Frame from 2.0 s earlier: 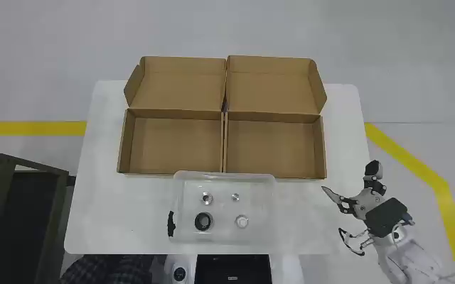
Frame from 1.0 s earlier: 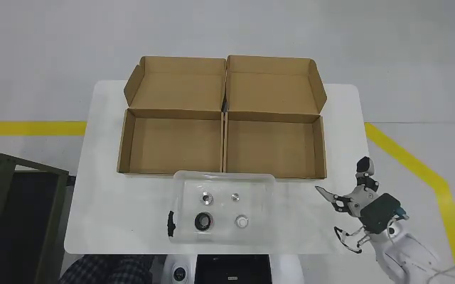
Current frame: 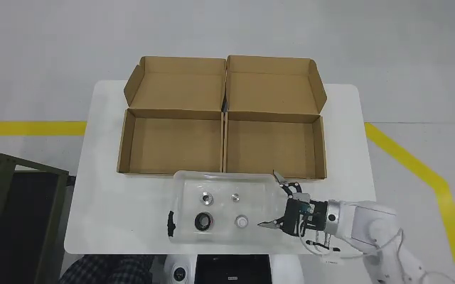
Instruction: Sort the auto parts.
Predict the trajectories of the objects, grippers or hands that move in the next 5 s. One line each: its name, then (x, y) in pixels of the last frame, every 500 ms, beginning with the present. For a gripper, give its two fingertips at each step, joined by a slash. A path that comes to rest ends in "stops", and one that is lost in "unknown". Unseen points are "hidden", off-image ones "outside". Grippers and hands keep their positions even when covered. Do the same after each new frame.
white plastic bottle: (242, 222) (242, 222) (242, 222) (242, 222) (241, 221) (240, 216) (246, 197) (252, 179) (255, 170) (255, 160) (244, 138)
robot's right gripper: (259, 227)/(270, 173) (248, 239)/(251, 186) (243, 239)/(246, 189) (239, 234)/(240, 199) (236, 231)/(236, 213) (235, 228)/(235, 212) (240, 204)/(242, 187) (255, 181)/(258, 163) (265, 172)/(269, 154) (249, 166)/(255, 150) (238, 143)/(245, 130)

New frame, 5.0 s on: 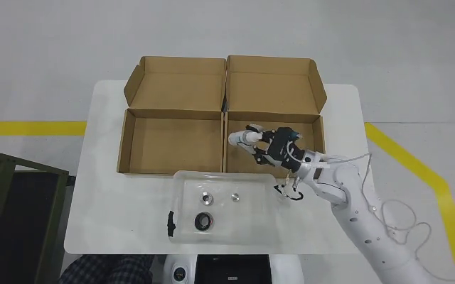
white plastic bottle: (244, 138) (242, 129) stops
robot's right gripper: (238, 143)/(245, 130) (236, 132)/(243, 121) (238, 130)/(245, 120) (233, 140)/(251, 114) (236, 161)/(258, 118) (231, 229)/(240, 175) (232, 233)/(241, 183) (229, 228)/(238, 180) (229, 224)/(235, 183) (231, 202)/(233, 194) (225, 205)/(226, 198)

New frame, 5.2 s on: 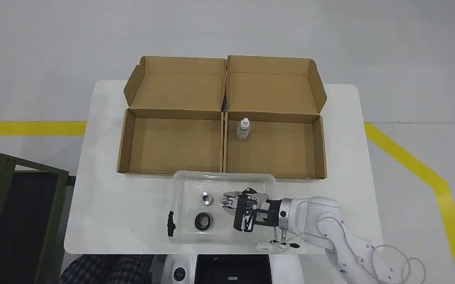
small silver metal part: (227, 201) (242, 172) (247, 168) (251, 163) (254, 153) (255, 142) (259, 133) stops
robot's right gripper: (223, 205)/(224, 197) (241, 176)/(244, 168) (261, 164)/(264, 156) (256, 165)/(259, 156) (246, 157)/(249, 150) (249, 143)/(253, 137) (254, 134)/(258, 129) (251, 134)/(255, 129) (246, 143)/(264, 120) (239, 169)/(260, 127) (221, 206)/(235, 156)

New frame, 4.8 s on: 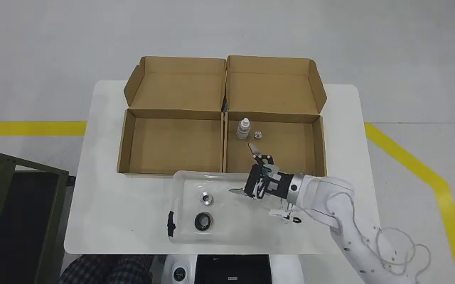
silver metal bushing: (206, 199) (206, 199) (206, 199) (206, 199) (206, 199) (206, 198) (204, 197) (203, 193) (214, 177) (224, 165) (224, 165)
robot's right gripper: (230, 193)/(247, 145) (212, 216)/(223, 165) (203, 215)/(209, 173) (203, 207)/(207, 183) (204, 208)/(207, 184) (202, 208)/(205, 186) (199, 204)/(200, 191) (197, 201)/(199, 186) (207, 186)/(211, 169) (216, 174)/(222, 156) (216, 173)/(222, 155)

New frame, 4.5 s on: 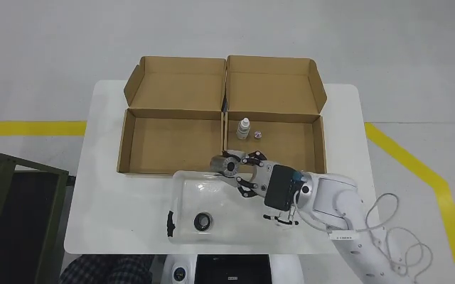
silver metal bushing: (224, 165) (224, 165) (223, 163) (211, 147) (202, 133) (202, 128) (202, 124) (202, 126) (202, 129) stops
robot's right gripper: (216, 173)/(222, 155) (216, 173)/(222, 155) (215, 172)/(221, 154) (203, 154)/(208, 140) (194, 140)/(199, 127) (193, 127)/(199, 116) (195, 127)/(200, 117) (197, 132)/(202, 123) (197, 133)/(202, 123) (189, 136)/(199, 116) (180, 161)/(189, 131)

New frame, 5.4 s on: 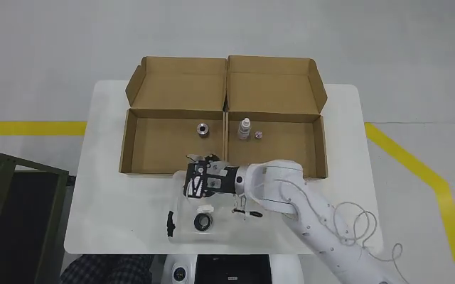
black cylindrical sleeve: (203, 222) (203, 222) (203, 222) (203, 222) (201, 221) (198, 217) (200, 203) (208, 186) (218, 171) (225, 161) (221, 157)
robot's right gripper: (184, 190)/(191, 156) (195, 219)/(198, 182) (202, 235)/(201, 196) (203, 238)/(202, 199) (199, 233)/(198, 207) (194, 229)/(193, 207) (195, 216)/(196, 193) (200, 200)/(204, 174) (215, 177)/(222, 151) (220, 172)/(227, 146) (217, 170)/(223, 145)

